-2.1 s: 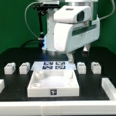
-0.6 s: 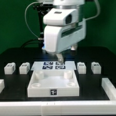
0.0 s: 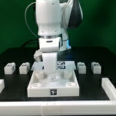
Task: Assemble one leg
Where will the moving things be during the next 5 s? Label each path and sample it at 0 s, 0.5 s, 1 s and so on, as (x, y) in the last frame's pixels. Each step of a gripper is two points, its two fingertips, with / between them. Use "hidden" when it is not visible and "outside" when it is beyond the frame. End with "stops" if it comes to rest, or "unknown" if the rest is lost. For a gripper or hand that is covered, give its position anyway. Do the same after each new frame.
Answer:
white square tabletop: (53, 83) (53, 83) (51, 84) (73, 89) (83, 90) stops
gripper: (53, 79)/(53, 72) (53, 78)/(53, 75) (53, 77)/(53, 76) (77, 82)/(77, 81) (79, 83)/(79, 82) (80, 86)/(78, 79) (80, 86)/(78, 78) (88, 64)/(95, 60) (93, 60)/(106, 58) (91, 66)/(106, 64) (91, 64)/(106, 63)

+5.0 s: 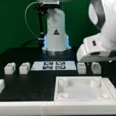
white table leg with tags: (96, 68) (96, 68) (98, 67) (98, 67) (96, 53) (98, 55) (97, 51) (99, 62) (104, 78) (107, 82) (106, 84)
gripper: (91, 64)/(106, 63) (92, 68)/(106, 68) (95, 68)/(103, 68) (96, 68)/(103, 68) (94, 51)/(101, 50) (95, 54)/(103, 53) (95, 45)/(104, 44) (92, 54)/(102, 53) (97, 73)/(107, 71) (102, 75)/(112, 74) (100, 78)/(111, 77)

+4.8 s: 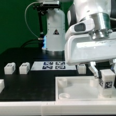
gripper: (101, 78)/(111, 76) (96, 79)/(115, 76) (94, 79)/(115, 76) (92, 76)/(115, 73) (96, 81)/outside (103, 80)/(113, 78) (97, 79)/(107, 80) (98, 77)/(104, 80) (96, 77)/outside (93, 81)/(115, 77) (99, 79)/(111, 79)

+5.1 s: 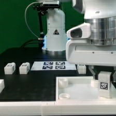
white square tabletop: (84, 91) (84, 91) (84, 91) (84, 91) (84, 91) (84, 91) (84, 91) (84, 91) (84, 90) (84, 89) (84, 87)
gripper: (100, 78)/(110, 80) (101, 78)/(107, 82) (94, 79)/(114, 82) (93, 81)/outside (99, 80)/(112, 80) (101, 79)/(107, 83) (101, 79)/(105, 84) (95, 80)/(115, 85) (94, 82)/outside (101, 81)/(111, 83) (104, 80)/(107, 85)

